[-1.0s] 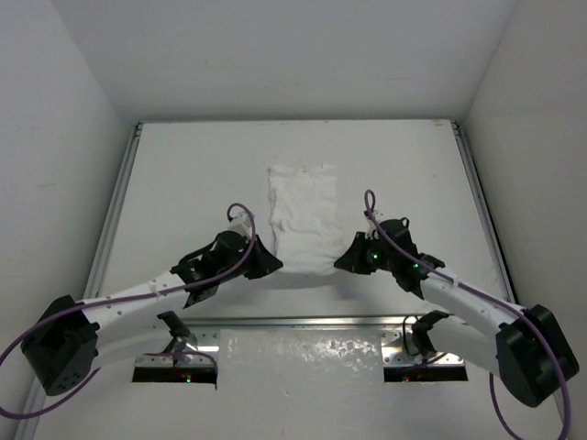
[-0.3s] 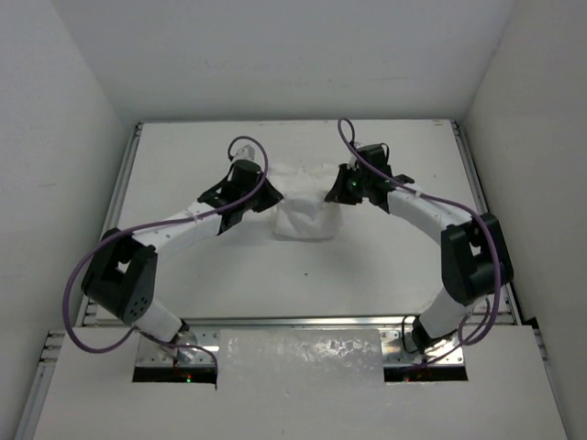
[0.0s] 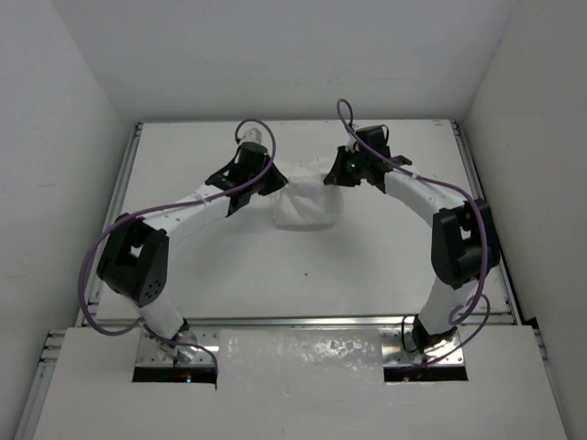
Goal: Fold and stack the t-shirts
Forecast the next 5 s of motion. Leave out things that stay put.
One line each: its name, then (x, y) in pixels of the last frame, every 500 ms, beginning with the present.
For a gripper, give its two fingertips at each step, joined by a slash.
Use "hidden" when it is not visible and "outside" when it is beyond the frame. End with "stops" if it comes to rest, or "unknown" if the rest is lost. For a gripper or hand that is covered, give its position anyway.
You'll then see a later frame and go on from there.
white t-shirt: (306, 195) (301, 182) (299, 181) (299, 178) (299, 175) (299, 173) (301, 182) (309, 190) (317, 196) stops
left gripper: (289, 181)/(287, 183) (283, 167)/(282, 171) (286, 152)/(284, 155) (287, 144)/(285, 147) (288, 136)/(282, 140) (283, 138)/(280, 141) (281, 171)/(279, 173) (288, 186)/(281, 190) (280, 178)/(269, 186) (252, 153)/(248, 163) (232, 183)/(216, 197)
right gripper: (323, 181)/(325, 184) (325, 175)/(327, 178) (321, 158)/(323, 162) (320, 156)/(322, 159) (317, 154)/(326, 158) (321, 141)/(325, 144) (317, 186)/(320, 189) (315, 176)/(318, 180) (326, 175)/(339, 182) (345, 190)/(377, 203) (370, 225)/(397, 233)

